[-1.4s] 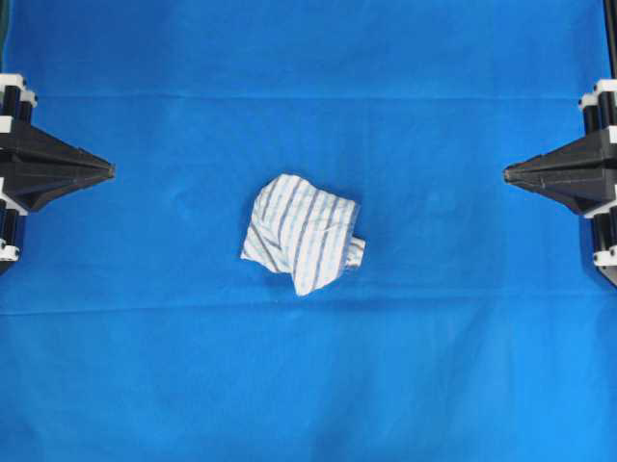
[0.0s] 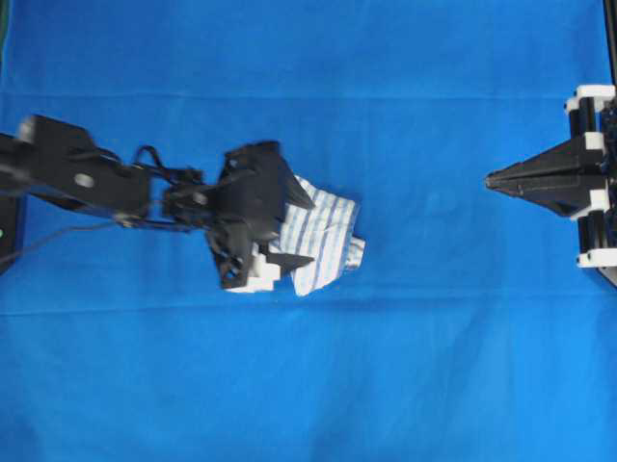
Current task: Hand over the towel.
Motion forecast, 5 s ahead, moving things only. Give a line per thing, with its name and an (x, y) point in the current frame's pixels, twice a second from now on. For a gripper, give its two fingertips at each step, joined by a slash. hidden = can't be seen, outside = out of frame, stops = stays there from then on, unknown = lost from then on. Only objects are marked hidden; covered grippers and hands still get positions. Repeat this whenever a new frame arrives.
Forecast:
white towel with blue stripes: (302, 232) (305, 232) (320, 216) (337, 184) (337, 161) (329, 156) (318, 161) (314, 167) (306, 169) (326, 168) (325, 181)
robot's left gripper: (322, 201)/(322, 269) (323, 207)/(323, 269) (326, 224)/(326, 235) (325, 160)/(325, 175) (306, 144)/(306, 160) (307, 143)/(307, 159) (307, 141)/(307, 157) (307, 144)/(307, 160) (305, 129)/(305, 178) (190, 93)/(185, 192) (153, 94)/(147, 194)
robot's right gripper: (483, 207)/(480, 185) (479, 209)/(477, 187) (479, 209)/(477, 187) (479, 209)/(477, 187) (471, 206)/(468, 183) (338, 249)/(332, 163) (253, 248)/(251, 164) (255, 215)/(254, 191) (257, 217)/(257, 193) (281, 216)/(280, 192) (303, 221)/(302, 198)

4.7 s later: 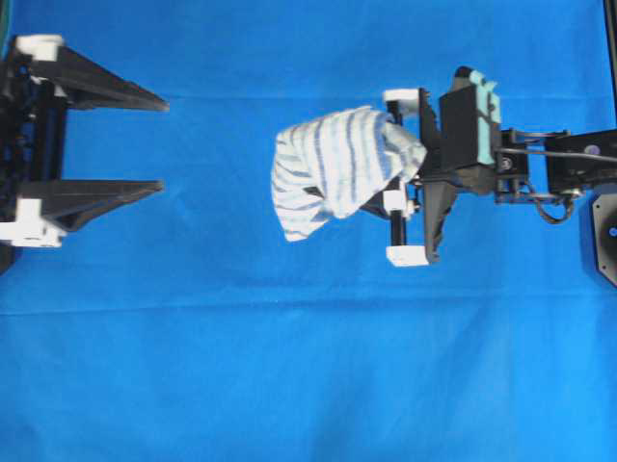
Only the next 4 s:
white towel with blue stripes: (339, 167) (317, 189) (301, 214) (301, 217) (286, 234) (277, 246) stops
robot's left gripper: (153, 89)/(147, 190) (160, 98)/(154, 196) (168, 102)/(163, 199) (169, 103)/(163, 200) (169, 103)/(163, 200) (169, 103)/(163, 200) (170, 106)/(164, 201) (110, 107)/(101, 203) (58, 140)/(48, 224)
robot's right gripper: (297, 215)/(296, 191) (297, 232)/(297, 210) (300, 254)/(301, 236) (305, 256)/(306, 238) (300, 268)/(303, 204) (339, 239)/(337, 159) (392, 234)/(386, 147) (455, 225)/(449, 136) (522, 238)/(515, 157)

